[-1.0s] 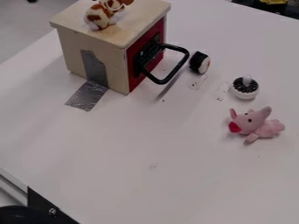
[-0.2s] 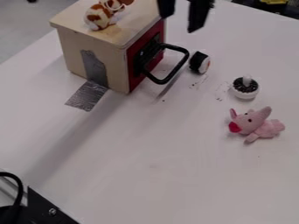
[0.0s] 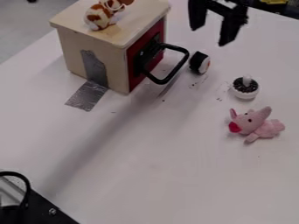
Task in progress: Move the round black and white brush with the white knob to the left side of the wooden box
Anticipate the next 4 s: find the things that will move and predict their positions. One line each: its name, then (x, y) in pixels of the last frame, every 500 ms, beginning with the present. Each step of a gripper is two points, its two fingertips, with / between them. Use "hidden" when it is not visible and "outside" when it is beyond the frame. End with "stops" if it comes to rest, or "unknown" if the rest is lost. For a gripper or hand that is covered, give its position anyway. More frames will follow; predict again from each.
round black and white brush with white knob: (246, 87) (246, 87) (246, 87) (242, 82) (206, 75) (122, 63) (47, 80) (45, 116) (44, 129)
black robot gripper: (194, 30)/(221, 46) (223, 60)/(248, 78) (233, 75)/(252, 90) (233, 77)/(246, 86) (199, 74)/(208, 79) (115, 61)/(122, 66) (40, 78)/(46, 83) (38, 114)/(44, 119) (29, 118)/(44, 126)

